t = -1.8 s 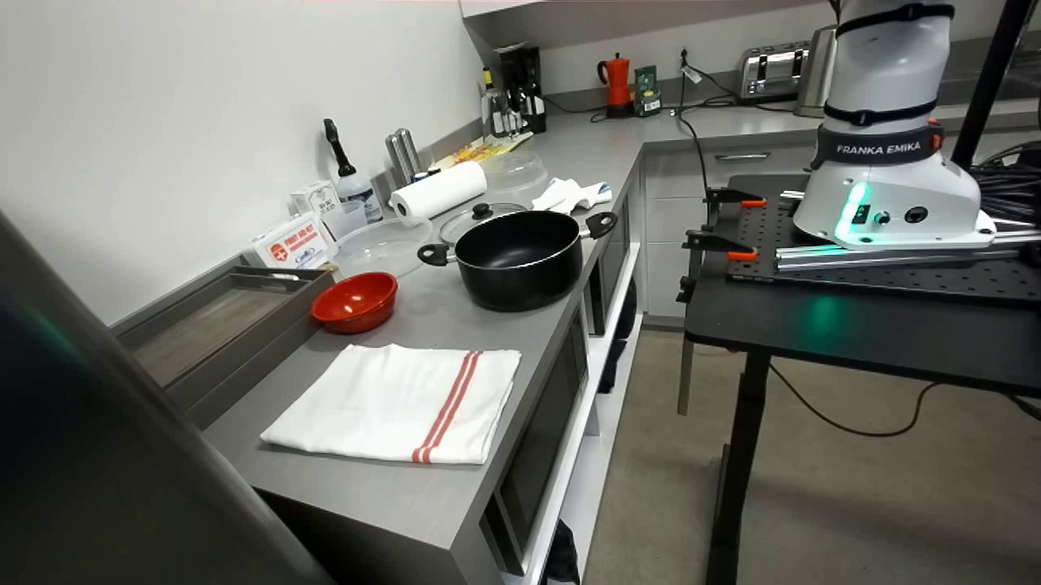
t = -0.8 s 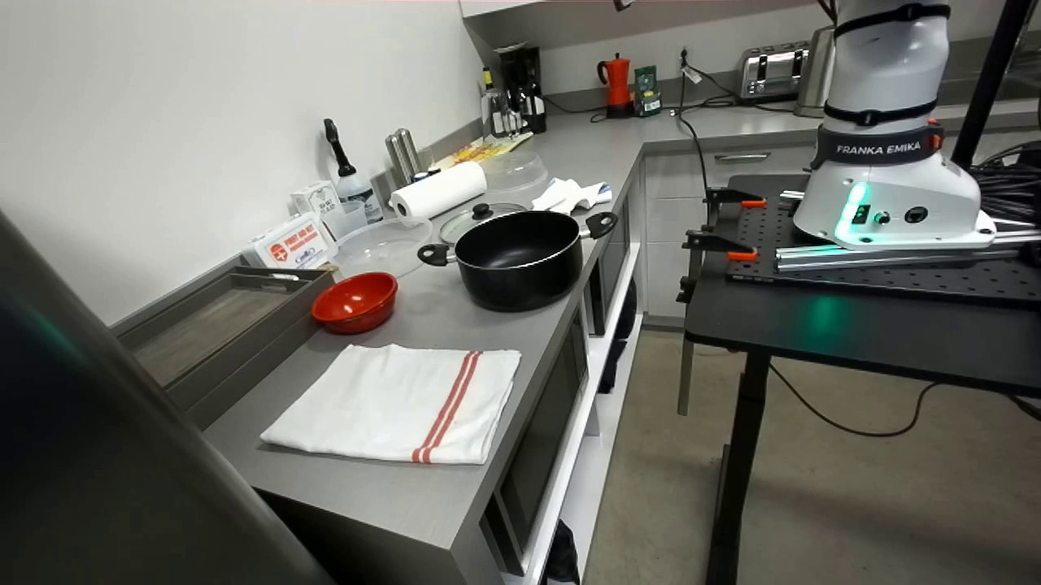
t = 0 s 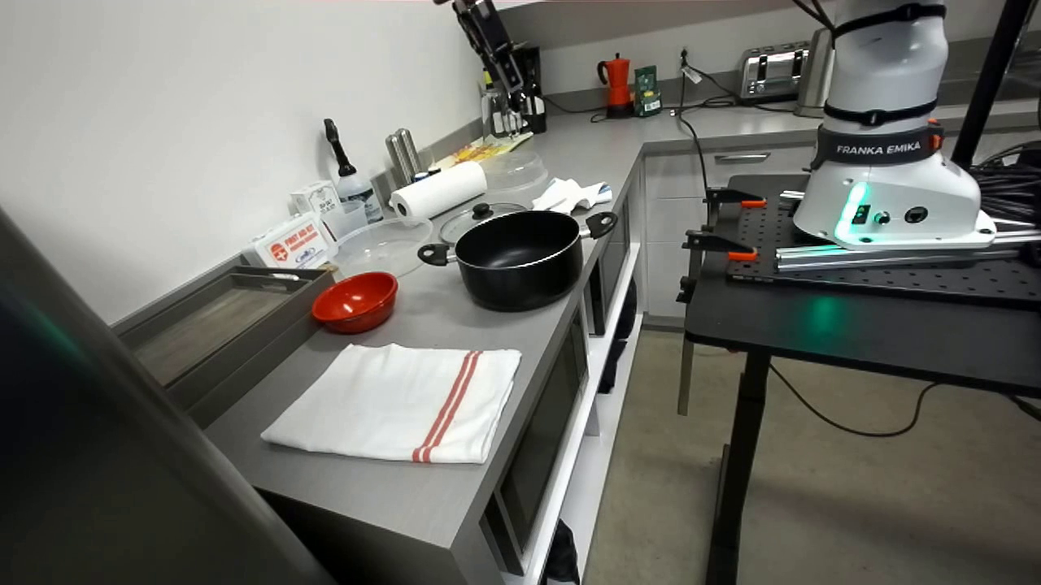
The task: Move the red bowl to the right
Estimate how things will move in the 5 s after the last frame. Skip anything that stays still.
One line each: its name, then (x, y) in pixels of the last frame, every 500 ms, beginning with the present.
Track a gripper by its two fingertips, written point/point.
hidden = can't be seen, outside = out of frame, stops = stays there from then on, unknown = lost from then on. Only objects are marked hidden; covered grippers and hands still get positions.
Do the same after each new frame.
gripper: (499, 78)/(515, 90) (423, 135)/(440, 153) (384, 195)/(402, 214) (364, 249)/(384, 269) (348, 268)/(369, 291) (362, 283)/(381, 306) (365, 292)/(384, 315) (372, 294)/(389, 315) (380, 306)/(386, 314) (376, 311)/(377, 314) (364, 316)/(366, 318)

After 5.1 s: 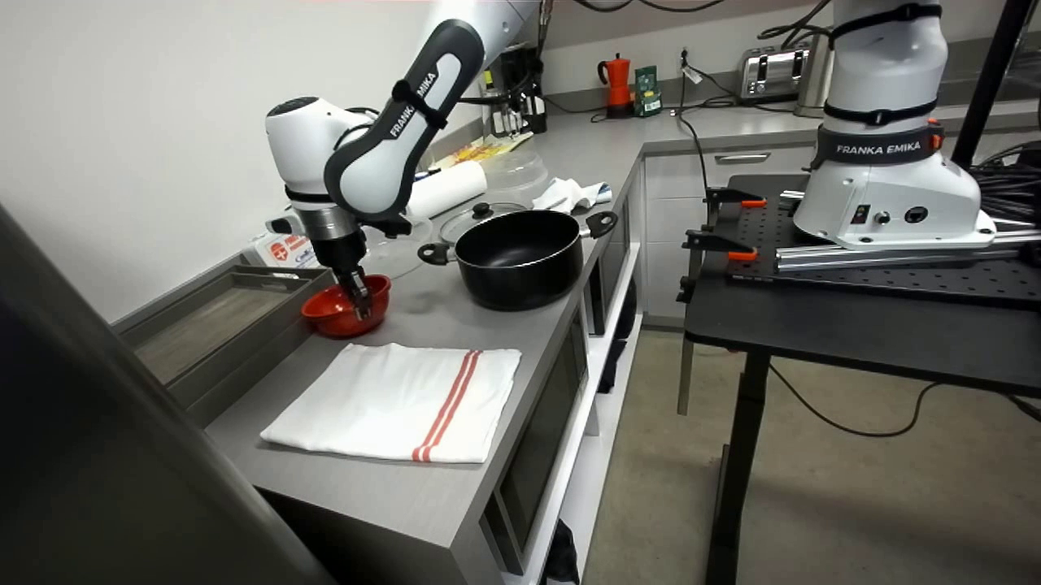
red bowl: (346, 307) (337, 284) (341, 226) (385, 172) (448, 144) (498, 137) (542, 135) (564, 145) (567, 152) (567, 157) (566, 163)
gripper: (363, 316)/(365, 318) (355, 294)/(358, 297) (357, 236)/(360, 239) (394, 176)/(396, 179) (449, 149)/(449, 151) (493, 134)/(492, 135) (529, 137)/(528, 138) (549, 150)/(547, 151) (546, 154)/(544, 155) (547, 161)/(544, 163) (549, 168)/(547, 170)

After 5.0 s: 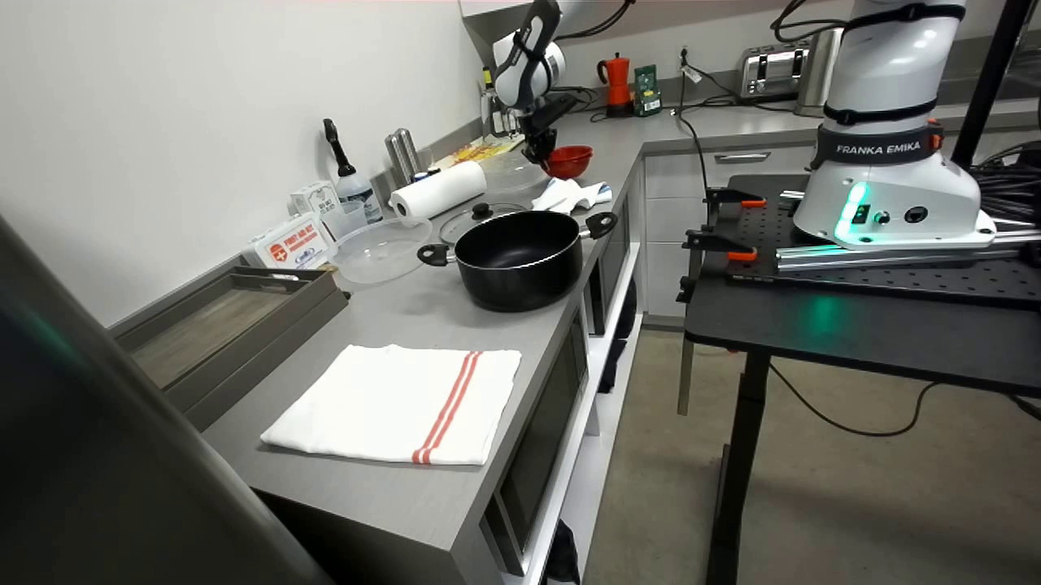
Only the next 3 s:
gripper: (549, 168)/(547, 170) (551, 174)/(549, 175) (550, 174)/(548, 176) (549, 175)/(548, 177) (551, 169)/(541, 177) (550, 161)/(531, 177) (506, 155)/(487, 168)

